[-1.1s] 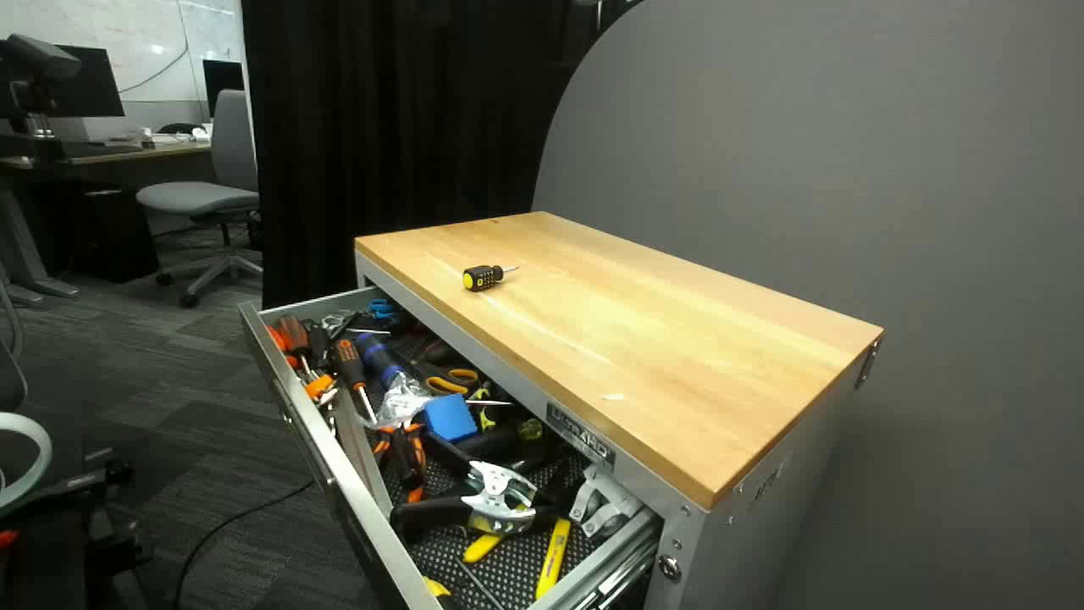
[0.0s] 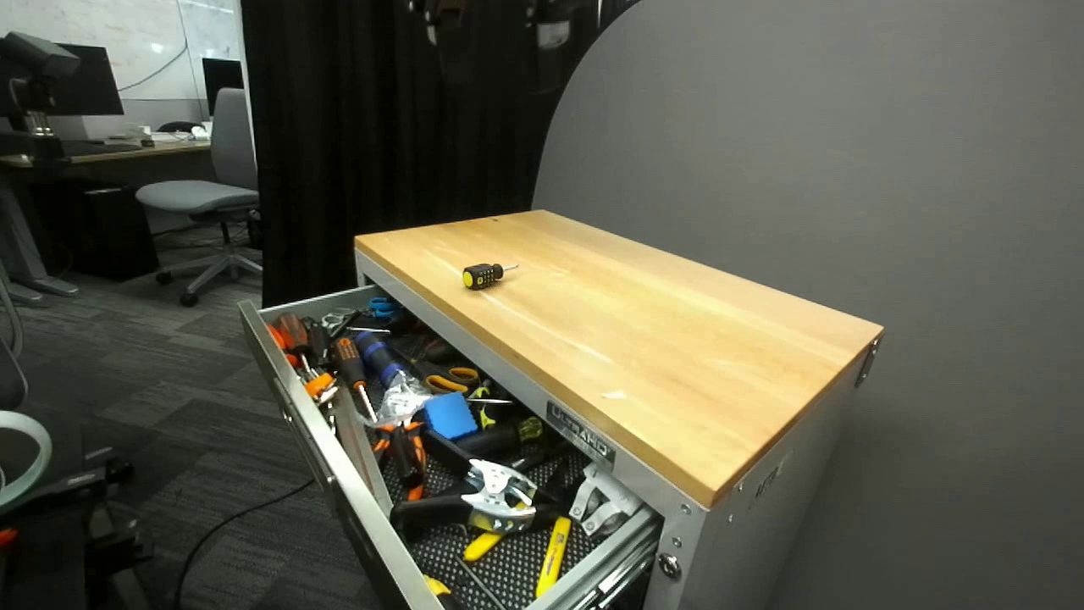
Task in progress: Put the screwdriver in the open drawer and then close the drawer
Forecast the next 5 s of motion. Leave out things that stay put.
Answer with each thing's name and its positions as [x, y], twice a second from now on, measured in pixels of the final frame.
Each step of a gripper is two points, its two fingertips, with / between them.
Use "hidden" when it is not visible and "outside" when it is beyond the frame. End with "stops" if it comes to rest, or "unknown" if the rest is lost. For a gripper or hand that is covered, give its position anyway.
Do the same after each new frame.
stubby black and yellow screwdriver: [486, 276] [486, 276] [486, 276] [486, 276] [487, 277] [493, 278] [493, 290] [481, 327] [470, 368] [461, 416] [458, 428]
gripper: [547, 91]/[463, 85] [479, 189]/[428, 188] [501, 241]/[452, 232] [490, 271]/[448, 258] [490, 277]/[453, 263] [498, 289]/[478, 282] [502, 295]/[490, 290] [499, 337]/[486, 333] [457, 388]/[444, 379] [448, 429]/[421, 402] [414, 552]/[389, 486]

